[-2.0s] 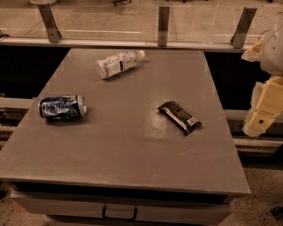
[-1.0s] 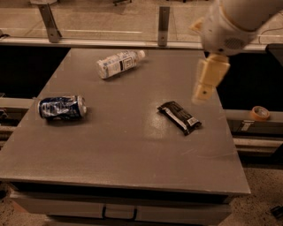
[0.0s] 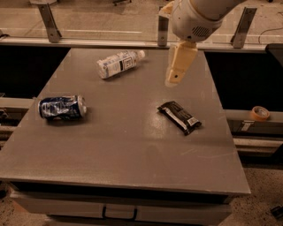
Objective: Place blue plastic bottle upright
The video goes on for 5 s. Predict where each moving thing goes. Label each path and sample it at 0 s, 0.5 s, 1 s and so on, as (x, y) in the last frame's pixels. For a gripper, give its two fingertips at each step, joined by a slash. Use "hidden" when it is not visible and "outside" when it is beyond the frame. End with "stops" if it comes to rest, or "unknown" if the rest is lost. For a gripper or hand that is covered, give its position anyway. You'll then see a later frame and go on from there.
clear plastic bottle with white cap: (120, 64) (120, 64) (120, 64) (120, 64) (120, 64) (120, 63) (119, 63) (120, 57) (121, 50) (121, 45) (120, 42)
robot gripper with yellow fingers: (170, 84)/(160, 13) (155, 77)/(143, 9) (142, 71)/(126, 11) (133, 69)/(116, 17) (130, 68)/(115, 27) (130, 68)/(119, 40) (130, 68)/(122, 52) (132, 62)/(124, 44) (134, 56)/(125, 36) (136, 50)/(125, 30) (135, 47)/(123, 26)

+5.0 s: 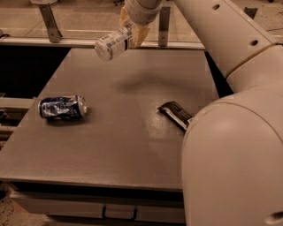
clear plastic bottle with white cap: (120, 42) (127, 24) (131, 24) (129, 28) (126, 30) (141, 25) (142, 23) (141, 22) (143, 19) (142, 20) (141, 21)
robot gripper with yellow fingers: (135, 47)/(123, 26) (142, 27)/(125, 7) (143, 25)/(125, 6) (140, 27)/(121, 9) (136, 28)/(119, 10) (147, 23)/(135, 6) (148, 21)/(136, 5) (146, 17)/(135, 5) (143, 10)/(136, 4) (141, 8)/(134, 5) (139, 6)/(132, 7)

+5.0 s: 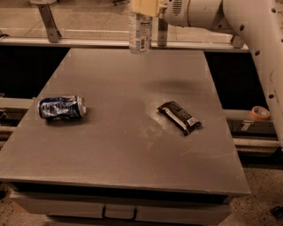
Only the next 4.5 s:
clear plastic bottle with white cap: (141, 21) (152, 25) (170, 37) (179, 45) (184, 53) (184, 60) (185, 64) stops
robot gripper with yellow fingers: (139, 6)/(132, 7) (150, 7)/(143, 14) (171, 21)/(163, 33) (181, 33)/(173, 44) (187, 41)/(180, 52) (187, 49)/(180, 59) (188, 53)/(181, 64) (194, 50)/(186, 69) (199, 47)/(191, 74) (210, 28)/(208, 41)

